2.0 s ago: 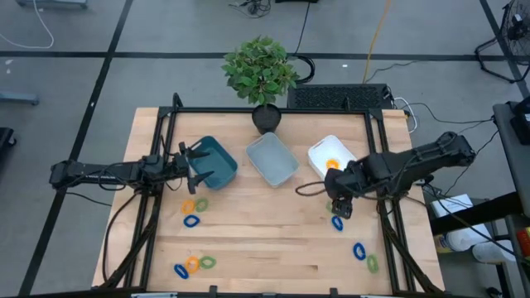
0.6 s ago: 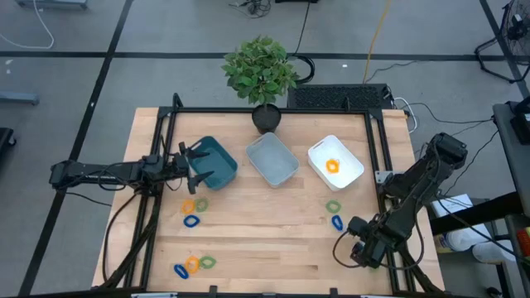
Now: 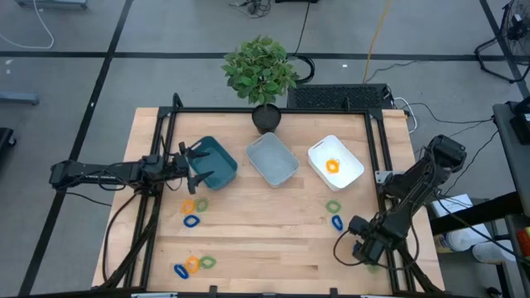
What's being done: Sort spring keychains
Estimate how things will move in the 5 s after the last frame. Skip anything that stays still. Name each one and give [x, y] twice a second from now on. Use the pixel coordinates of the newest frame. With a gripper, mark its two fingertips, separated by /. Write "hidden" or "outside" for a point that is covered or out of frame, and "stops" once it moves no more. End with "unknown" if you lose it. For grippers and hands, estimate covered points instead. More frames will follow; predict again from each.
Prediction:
blue spring keychain: [359, 251] hidden hidden hidden hidden hidden [312, 213] [298, 201] [284, 184] [279, 172] hidden
robot's right gripper: [362, 250]/[370, 237] [359, 249]/[365, 238] [360, 242]/[360, 242] [356, 246]/[356, 246] [339, 243]/[339, 243] [329, 229]/[329, 229] [315, 209]/[315, 209] [299, 195]/[299, 195] [287, 173]/[287, 173] [276, 154]/[276, 154] [279, 153]/[279, 153]

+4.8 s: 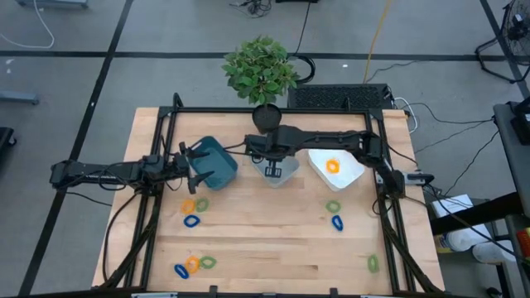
robot's right gripper: [275, 151]/[275, 151] [278, 161]/[278, 161] [277, 168]/[277, 163] [277, 167]/[278, 152] [282, 159]/[284, 142] [300, 171]/[306, 155] [310, 184]/[318, 169] [323, 198]/[335, 186] [332, 217]/[345, 207] [338, 220]/[352, 210] [334, 225]/[346, 216]

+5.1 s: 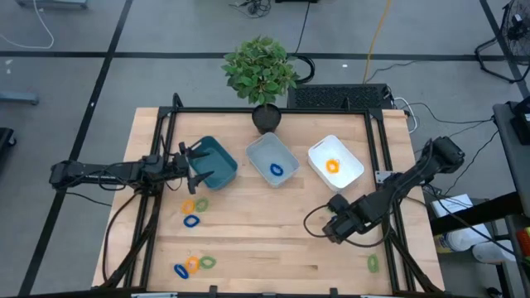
robot's right gripper: [333, 226]/[345, 216] [332, 226]/[342, 216] [333, 223]/[340, 216] [338, 222]/[339, 221] [339, 227]/[339, 227] [342, 224]/[342, 223] [332, 231]/[332, 230] [313, 236]/[313, 235] [297, 207]/[297, 206] [290, 192]/[289, 192] [287, 177]/[287, 177]

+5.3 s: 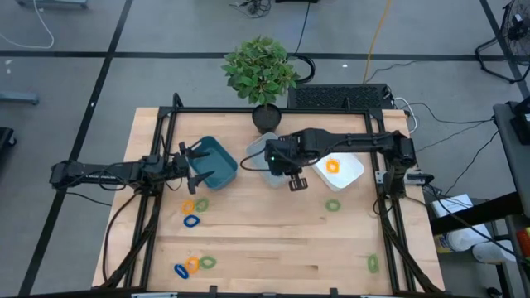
robot's right gripper: [286, 168]/[285, 168] [279, 159]/[279, 158] [271, 160]/[271, 159] [274, 160]/[273, 158] [272, 163]/[271, 154] [269, 166]/[268, 153] [274, 152]/[276, 138] [293, 167]/[296, 152] [308, 202]/[311, 186] [334, 227]/[336, 211] [341, 239]/[343, 223]

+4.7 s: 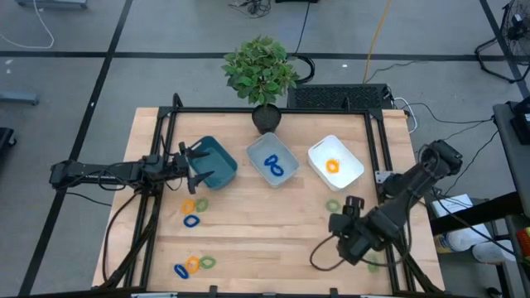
robot's left gripper: [210, 154]/[214, 171] [210, 154]/[214, 171] [210, 154]/[214, 171] [210, 154]/[214, 171] [213, 160]/[214, 178] [206, 166]/[201, 187] [205, 164]/[206, 183] [194, 200]/[194, 217] [182, 217]/[180, 237] [185, 243]/[180, 264] [191, 240]/[191, 260]
robot's right gripper: [338, 233]/[341, 217] [324, 234]/[326, 217] [275, 209]/[278, 191] [244, 192]/[244, 174] [233, 185]/[234, 168] [233, 185]/[235, 168] [237, 179]/[239, 162] [241, 168]/[245, 151] stops

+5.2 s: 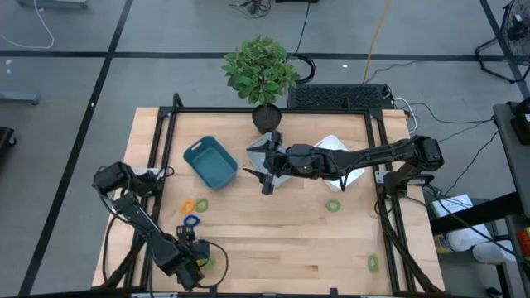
orange spring keychain: [192, 265] hidden hidden [209, 215] [206, 196] [202, 172] [211, 163] [230, 164] [241, 166] [245, 166] [248, 166]
robot's left gripper: [191, 243]/[191, 262] [192, 257]/[192, 260] [191, 248]/[191, 248] [209, 219]/[209, 219] [201, 174]/[201, 174] [197, 162]/[198, 162] [206, 156]/[206, 156] [233, 162]/[233, 162] [246, 156]/[246, 156] [247, 155]/[247, 155] [247, 162]/[247, 162]
robot's right gripper: [243, 166]/[248, 149] [243, 165]/[248, 148] [244, 162]/[248, 145] [243, 167]/[246, 149] [244, 179]/[245, 161] [243, 179]/[245, 160] [242, 176]/[245, 158] [244, 182]/[246, 164] [244, 182]/[245, 164] [244, 182]/[246, 165] [246, 172]/[246, 169]

